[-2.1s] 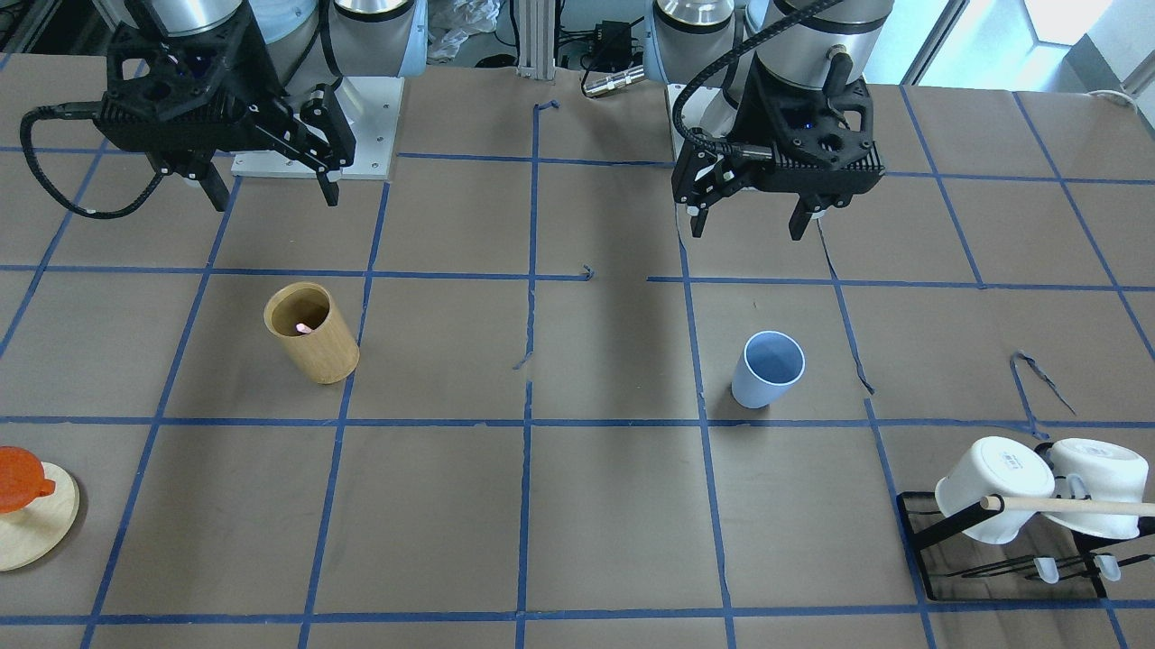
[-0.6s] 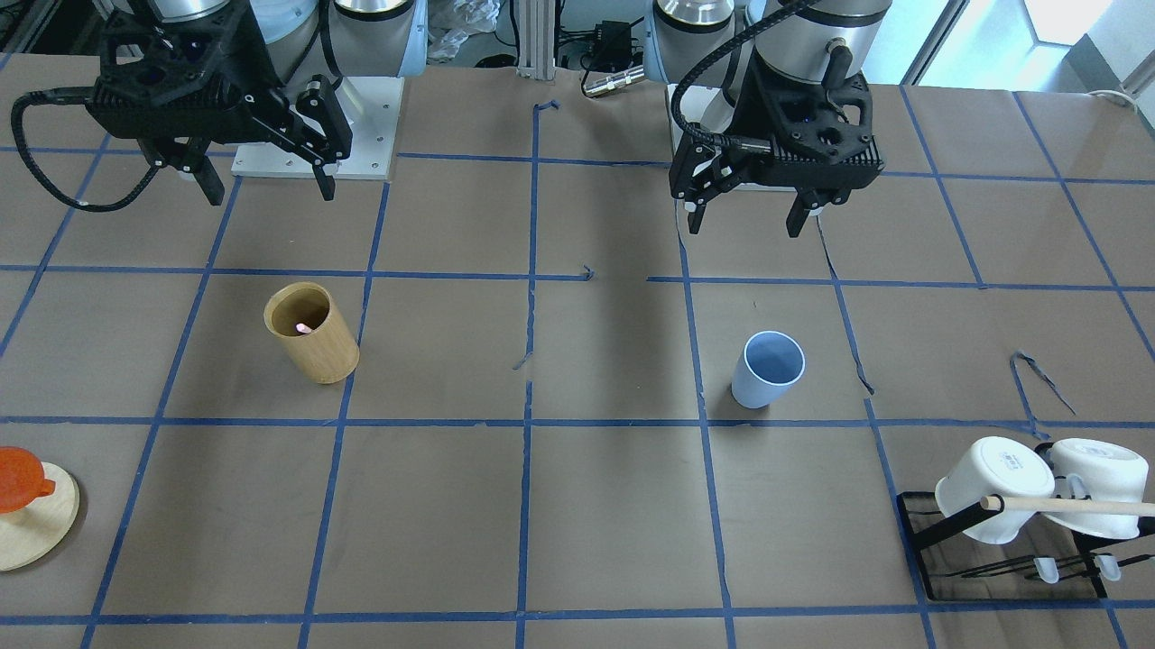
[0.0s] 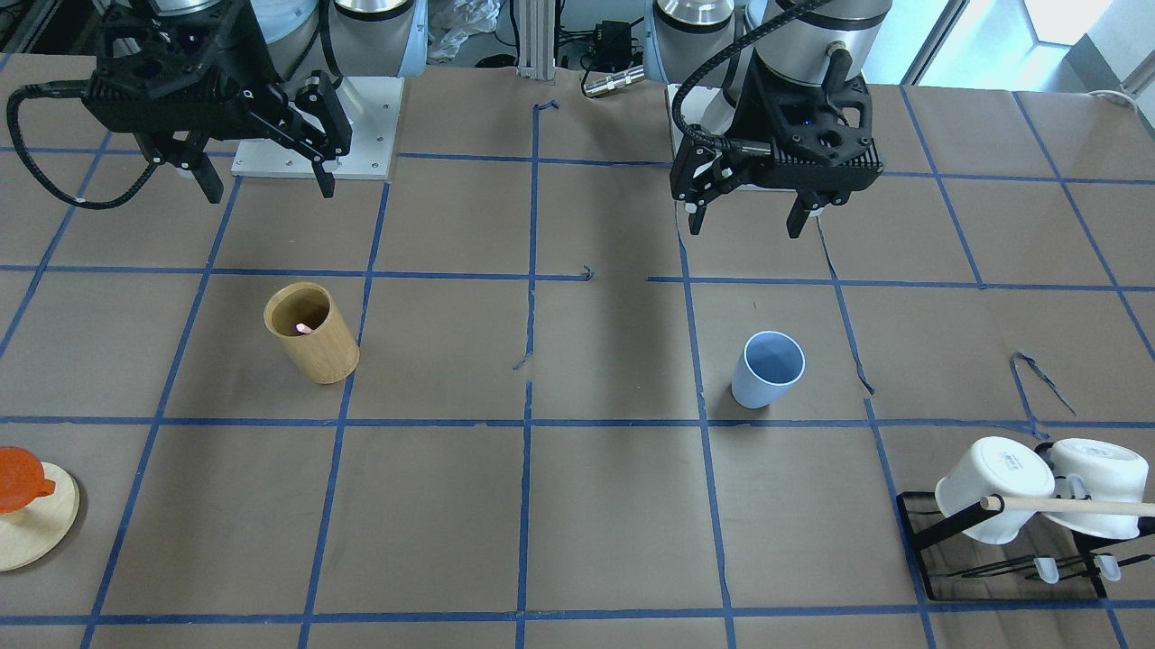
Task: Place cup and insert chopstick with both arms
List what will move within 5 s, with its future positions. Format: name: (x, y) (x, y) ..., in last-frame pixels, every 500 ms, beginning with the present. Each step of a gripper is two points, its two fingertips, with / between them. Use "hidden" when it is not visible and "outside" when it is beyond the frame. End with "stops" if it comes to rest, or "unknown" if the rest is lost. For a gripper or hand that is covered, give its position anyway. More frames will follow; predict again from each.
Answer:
light blue cup: (767, 370) (767, 370) (767, 370) (767, 370) (767, 370) (767, 370) (762, 371) (756, 374) (749, 376) (677, 392) (594, 410)
pink chopstick: (316, 348) (316, 348) hidden hidden hidden hidden hidden hidden (300, 303) (278, 292) (257, 284)
robot's left gripper: (786, 232)/(697, 229) (787, 232)/(698, 230) (791, 232)/(701, 230) (800, 254)/(713, 253) (802, 319)/(725, 318) (779, 365)/(710, 361) (770, 369)/(710, 367) (763, 363)/(736, 363) (741, 365)/(738, 365) (664, 381)/(660, 382) (551, 401)/(547, 402)
robot's right gripper: (327, 195)/(224, 199) (329, 205)/(226, 209) (333, 282)/(239, 287) (334, 314)/(249, 332) (331, 319)/(252, 343) (336, 325)/(274, 345) (319, 331)/(293, 339) (307, 335)/(300, 337) (287, 301)/(279, 303) (262, 252)/(253, 254) (241, 275)/(231, 277)

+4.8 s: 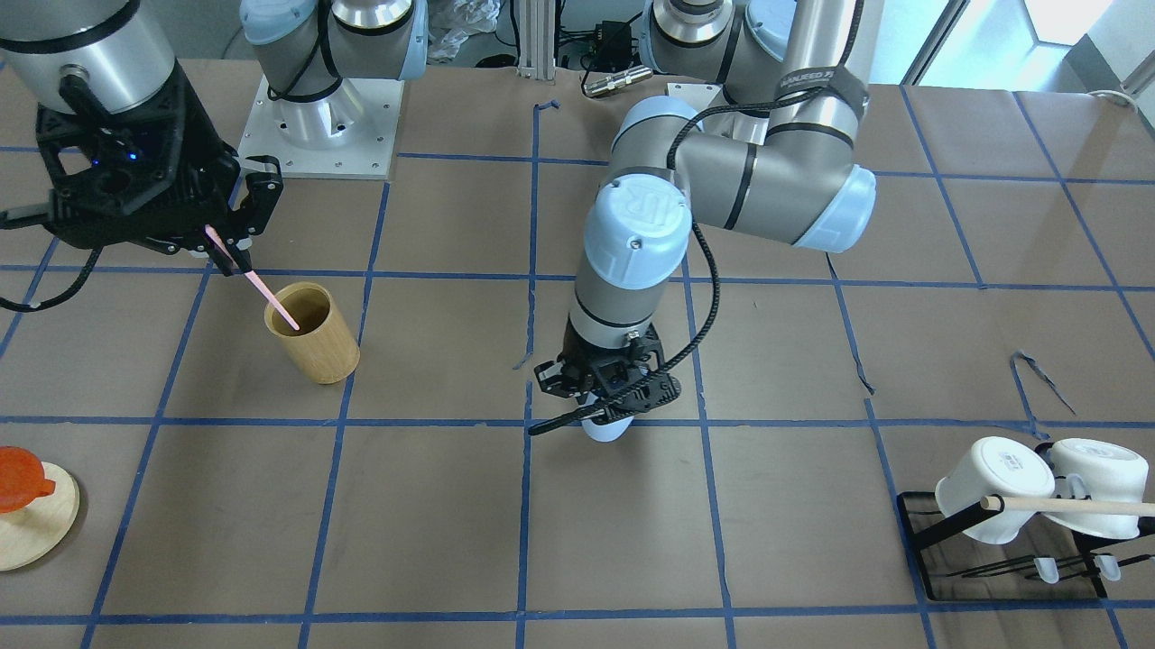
light blue cup: (608, 407) (563, 415) (520, 422) stops
pink chopstick: (256, 281) (260, 291) (268, 300) (339, 305) (406, 313) (451, 338) (495, 362) (513, 384) (512, 399) (509, 410) (504, 428)
robot's left gripper: (585, 395)/(581, 397) (509, 407)/(506, 408) (522, 400)/(486, 410) (591, 366)/(510, 376) (701, 285)/(613, 283) (820, 241)/(729, 234) (832, 248)/(740, 242) stops
robot's right gripper: (244, 267)/(234, 269) (246, 288)/(236, 290) (253, 288)/(243, 290) (311, 290)/(301, 293) (406, 297)/(397, 300) (457, 329)/(449, 331) (506, 343)/(498, 345) (511, 367)/(503, 369) (513, 377)/(506, 378) (517, 383)/(504, 386) (512, 377)/(443, 390)

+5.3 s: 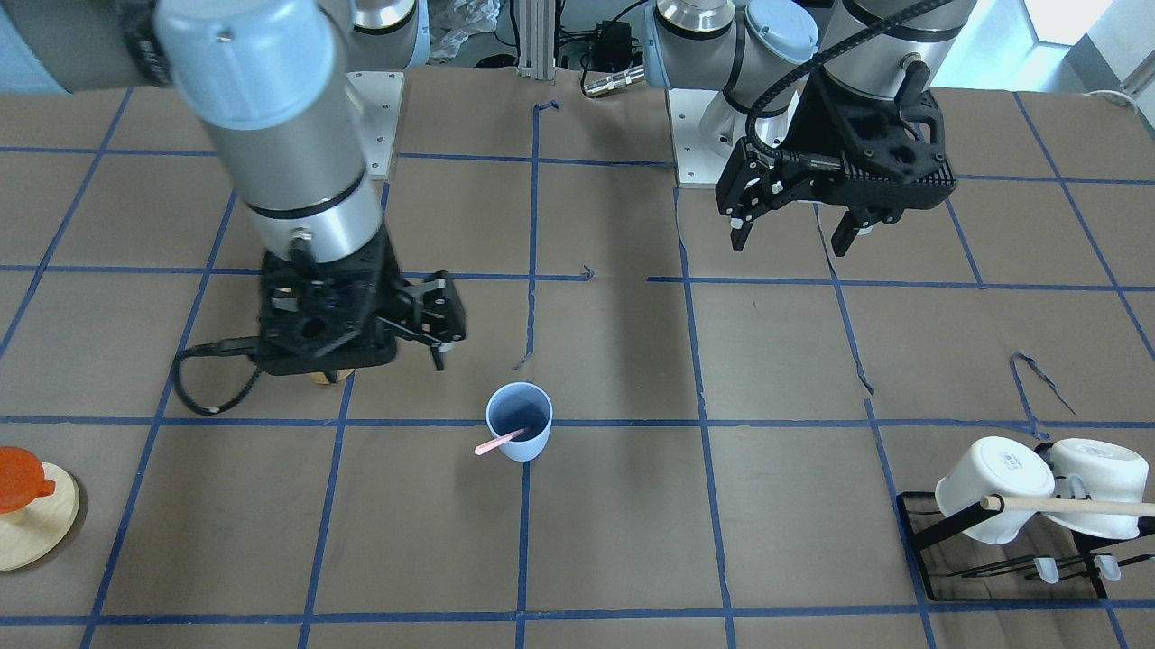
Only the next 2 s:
robot's right gripper: (438, 364)/(343, 375) (314, 289)/(217, 295) (328, 251)/(229, 262) stops

